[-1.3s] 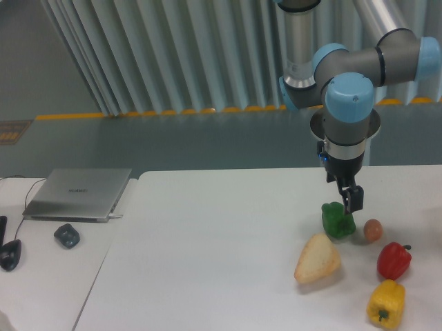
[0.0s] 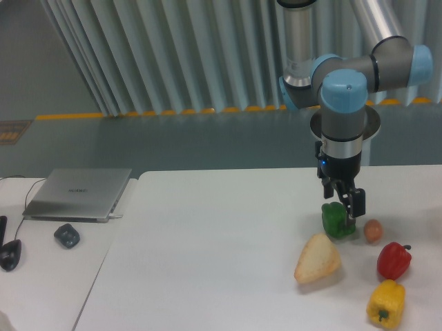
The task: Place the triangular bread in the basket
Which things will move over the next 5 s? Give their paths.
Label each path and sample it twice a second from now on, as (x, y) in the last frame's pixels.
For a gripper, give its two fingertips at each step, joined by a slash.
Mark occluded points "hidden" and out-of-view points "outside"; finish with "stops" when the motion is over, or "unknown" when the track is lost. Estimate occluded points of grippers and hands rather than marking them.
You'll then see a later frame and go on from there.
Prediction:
triangular bread: (318, 260) (318, 260) (318, 260) (318, 260) (318, 260) (318, 260) (318, 260) (318, 260) (316, 257) (327, 248) (357, 228)
gripper: (348, 222)/(329, 198) (352, 231)/(320, 214) (340, 243)/(307, 229) (324, 259)/(290, 246) (317, 277)/(285, 261) (322, 282)/(291, 266) (323, 285)/(292, 268) (311, 283)/(299, 277) (304, 276)/(304, 276) (310, 264)/(310, 264) (338, 241)/(338, 241)

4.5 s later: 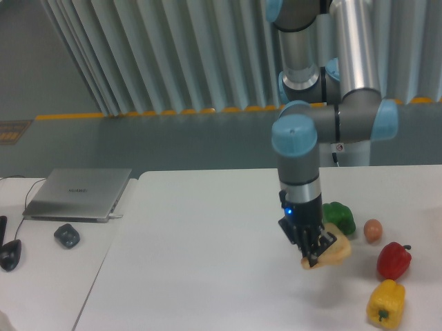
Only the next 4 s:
triangular bread: (327, 248) (357, 228) (419, 211) hidden hidden hidden hidden hidden hidden
gripper: (310, 264)/(310, 264) (338, 241)/(338, 241) (397, 222)/(397, 222) outside outside outside outside outside (429, 232)/(408, 202)

